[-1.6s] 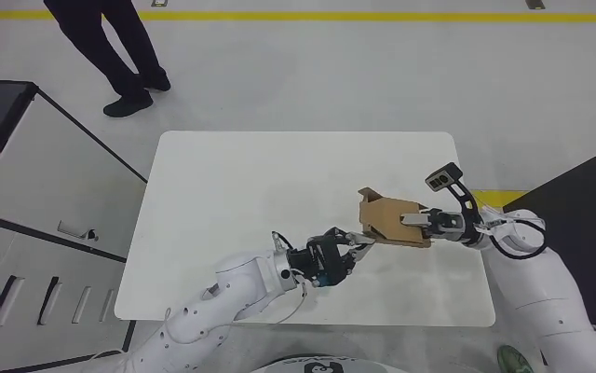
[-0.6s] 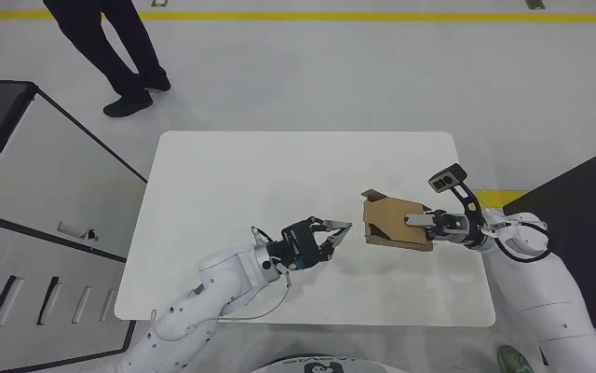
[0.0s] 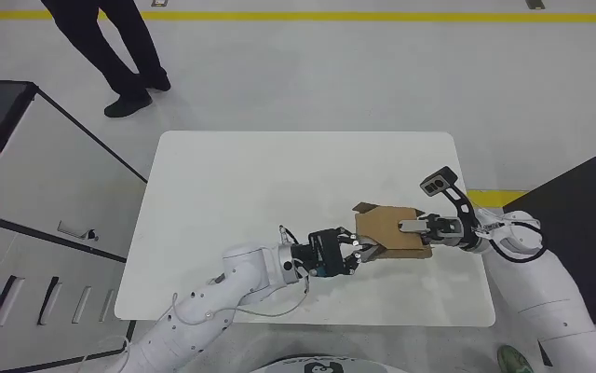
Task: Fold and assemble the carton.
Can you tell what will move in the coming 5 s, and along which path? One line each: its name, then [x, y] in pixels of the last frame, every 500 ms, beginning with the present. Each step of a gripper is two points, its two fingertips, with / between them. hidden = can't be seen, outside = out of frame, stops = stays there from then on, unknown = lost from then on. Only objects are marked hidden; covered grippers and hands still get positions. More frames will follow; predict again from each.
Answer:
brown cardboard carton: [392, 231] [395, 227] [398, 223] [405, 215] [395, 223] [392, 228] [393, 228] [391, 229] [392, 228] [397, 225] [394, 232]
robot's left gripper: [381, 241]/[382, 242] [385, 242]/[386, 242] [374, 228]/[374, 228] [371, 239]/[372, 240] [377, 237]/[377, 238] [382, 243]/[382, 244] [384, 246]/[384, 247] [384, 243]/[385, 244] [381, 238]/[382, 239] [356, 212]/[356, 212] [360, 207]/[360, 207]
robot's right gripper: [395, 229]/[395, 229] [394, 228]/[394, 229] [403, 220]/[402, 220] [410, 211]/[409, 211] [398, 223]/[397, 223] [395, 227]/[394, 227] [395, 226]/[395, 227] [394, 226]/[394, 226] [396, 224]/[395, 224] [403, 219]/[403, 220] [398, 228]/[398, 228]

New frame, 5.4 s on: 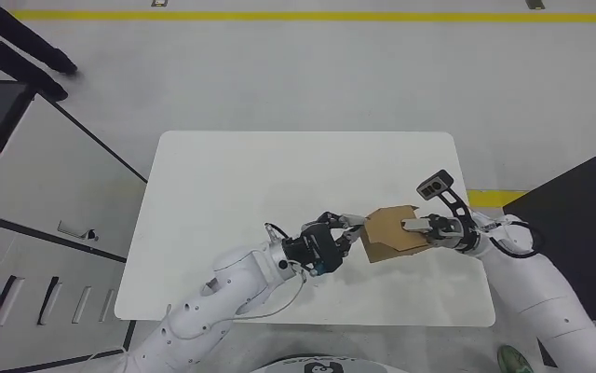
robot's left gripper: [369, 218]/[369, 218] [375, 222]/[375, 223] [378, 224]/[378, 224] [382, 225]/[382, 226] [383, 226]/[383, 227] [370, 217]/[370, 218] [372, 222]/[373, 223] [389, 234]/[389, 234] [382, 226]/[382, 226] [384, 232]/[384, 233] [384, 235]/[384, 235]
robot's right gripper: [398, 228]/[398, 228] [396, 226]/[395, 226] [393, 223]/[392, 223] [390, 224]/[390, 225] [390, 225]/[390, 226] [396, 220]/[395, 221] [397, 215]/[396, 215] [393, 217]/[393, 217] [393, 218]/[392, 219] [389, 226]/[388, 227] [391, 228]/[390, 229]

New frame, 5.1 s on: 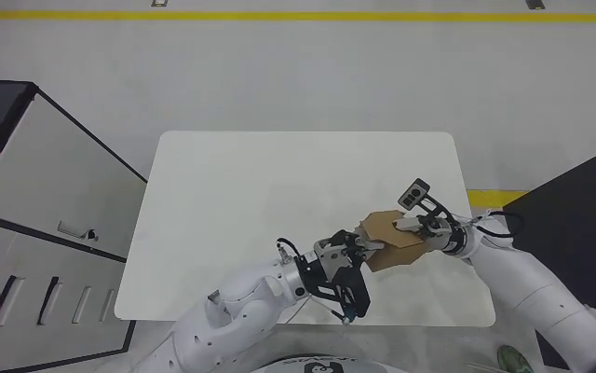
brown cardboard carton: [392, 241] [393, 241] [394, 242] [394, 242] [394, 240] [397, 234] [398, 234] [400, 234] [400, 232] stops
robot's left gripper: [383, 235]/[383, 236] [383, 235]/[383, 236] [385, 237]/[385, 238] [384, 239]/[384, 239] [383, 236]/[383, 237] [367, 220]/[367, 220] [366, 224]/[366, 224] [378, 227]/[378, 227] [386, 238]/[386, 238] [376, 227]/[376, 228] [376, 230]/[376, 230]
robot's right gripper: [391, 229]/[390, 229] [392, 231]/[392, 231] [393, 232]/[392, 232] [392, 231]/[391, 232] [392, 229]/[391, 230] [397, 223]/[397, 224] [396, 227]/[395, 228] [400, 223]/[400, 224] [399, 224]/[399, 225] [401, 222]/[401, 222] [396, 221]/[395, 221]

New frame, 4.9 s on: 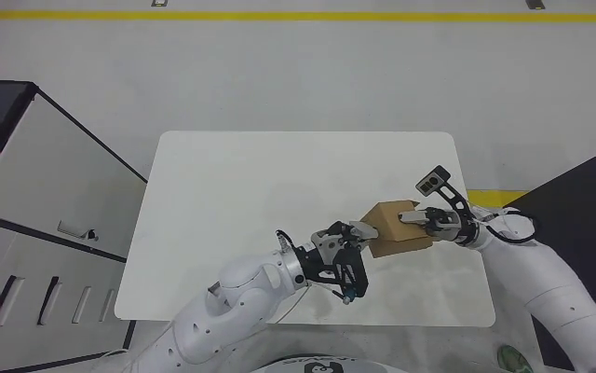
brown cardboard carton: [397, 228] [397, 229] [398, 230] [400, 230] [402, 228] [402, 222] [401, 218] [398, 212] [391, 198] stops
robot's left gripper: [376, 228]/[376, 228] [385, 239]/[385, 239] [392, 243]/[392, 244] [390, 239]/[390, 239] [383, 234]/[383, 235] [374, 227]/[374, 228] [358, 226]/[358, 227] [345, 218]/[348, 225] [296, 182]/[327, 249] [274, 176]/[302, 245] [253, 169]/[270, 240]
robot's right gripper: [396, 220]/[395, 221] [396, 223]/[396, 224] [394, 230]/[394, 231] [399, 228]/[399, 229] [407, 223]/[407, 224] [409, 219]/[409, 219] [408, 208]/[407, 208] [408, 205]/[408, 205] [384, 198]/[384, 198] stops

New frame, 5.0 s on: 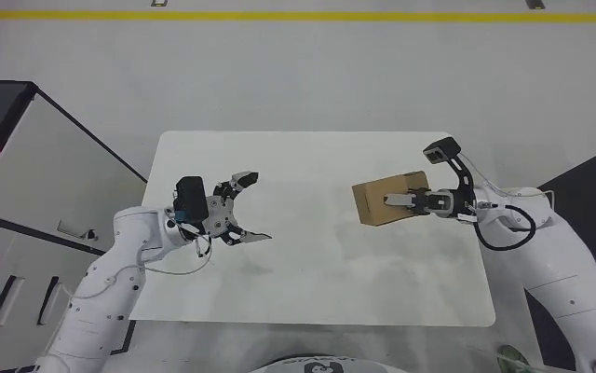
brown cardboard carton: [390, 199] [390, 199] [390, 199] [379, 194] [366, 189] [352, 183] [341, 188] [330, 196] [320, 204] [315, 208] [313, 209]
robot's left gripper: [253, 169]/[270, 240] [242, 167]/[257, 238] [221, 155]/[241, 223] [214, 152]/[234, 218] stops
robot's right gripper: [382, 200]/[381, 200] [382, 200]/[381, 200] [382, 200]/[381, 200] [363, 201]/[363, 200] [345, 201]/[346, 201] [342, 210]/[342, 210] [328, 211]/[328, 210] [320, 219]/[320, 218] [317, 224]/[317, 223] [311, 226]/[311, 225] [309, 236]/[309, 212]

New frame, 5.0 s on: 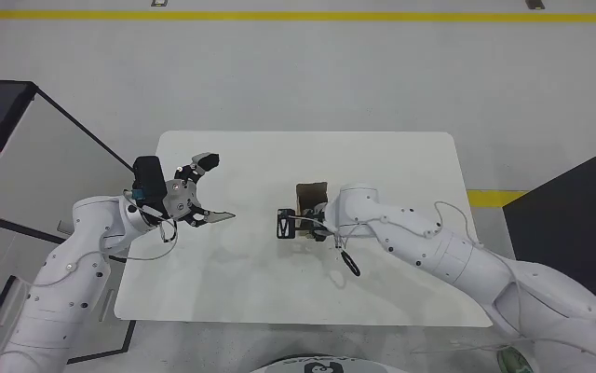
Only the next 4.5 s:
robot's left gripper: [214, 152]/[234, 218] [214, 152]/[234, 218] [214, 152]/[234, 218] [214, 152]/[234, 218] [214, 152]/[234, 218] [232, 158]/[248, 220] [247, 170]/[261, 225] [266, 191]/[275, 232] [273, 202]/[276, 218] [284, 210]/[284, 210]
robot's right gripper: [309, 236]/[309, 212] [311, 245]/[318, 193] [312, 245]/[325, 189] [321, 239]/[332, 192] [328, 233]/[332, 199] [350, 215]/[347, 196] [354, 210]/[352, 197] [357, 211]/[355, 202] [349, 210]/[348, 209] [336, 204]/[336, 204]

